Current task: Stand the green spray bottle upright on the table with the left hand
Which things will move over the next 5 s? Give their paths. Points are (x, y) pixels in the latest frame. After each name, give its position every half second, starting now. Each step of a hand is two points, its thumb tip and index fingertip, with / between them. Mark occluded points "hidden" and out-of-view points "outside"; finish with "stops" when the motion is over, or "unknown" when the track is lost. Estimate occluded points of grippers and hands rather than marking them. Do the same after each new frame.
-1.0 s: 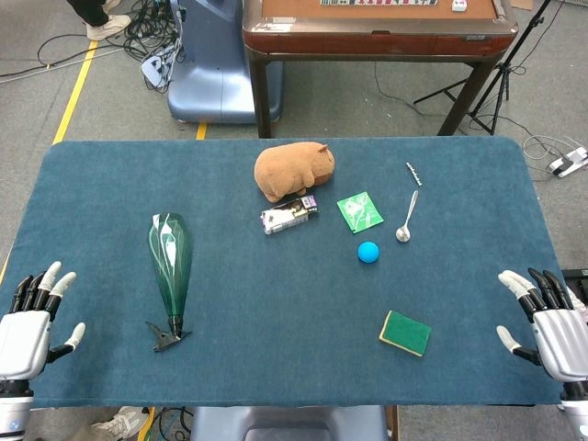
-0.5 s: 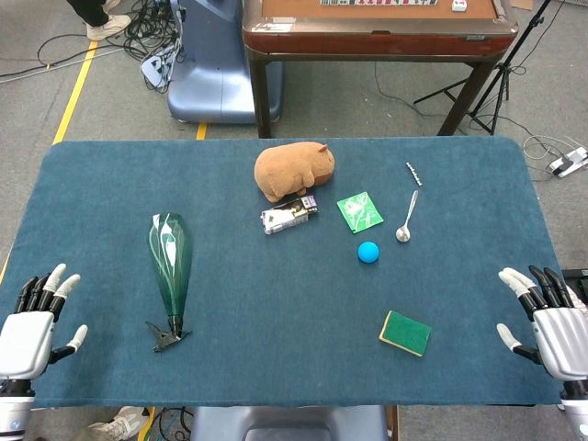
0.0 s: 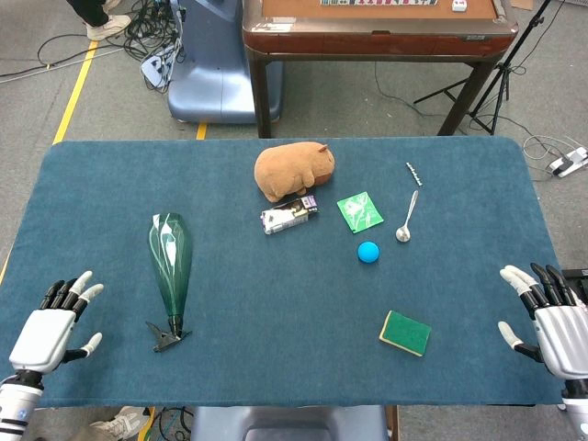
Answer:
green spray bottle: (171, 274) (171, 274) (171, 274) (176, 275) (185, 271) (192, 261) (193, 259) (193, 259) (193, 260) (189, 255) (198, 253)
left robot hand: (99, 335)/(102, 287) (136, 334)/(138, 289) (148, 329)/(146, 293) (180, 333)/(175, 307) (214, 326)/(213, 308) (228, 307)/(229, 289) (209, 299)/(226, 261) (205, 290)/(229, 252) (210, 282)/(231, 251) (210, 274)/(223, 248) (210, 269)/(224, 237)
right robot hand: (501, 323)/(502, 271) (502, 323)/(503, 271) (503, 324)/(504, 272) (507, 326)/(510, 273) (512, 326)/(515, 274) (513, 325)/(517, 274) (511, 326)/(514, 274) (511, 327)/(513, 274) (514, 328)/(517, 276) stops

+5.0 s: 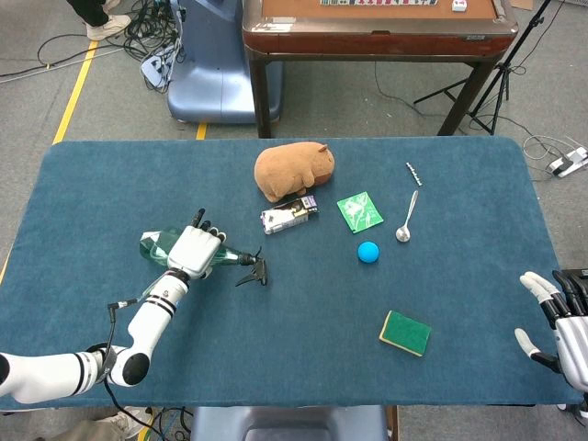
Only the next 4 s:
green spray bottle: (198, 253) (222, 239) (218, 230) (212, 222) (208, 223) (199, 237) (201, 231) stops
left robot hand: (210, 269)/(224, 237) (227, 249)/(229, 217) (220, 237)/(211, 204) (213, 234)/(195, 192) (210, 242)/(187, 192) (207, 248)/(193, 193) (207, 247)/(193, 193) (188, 253)/(175, 198) (166, 260)/(153, 204)

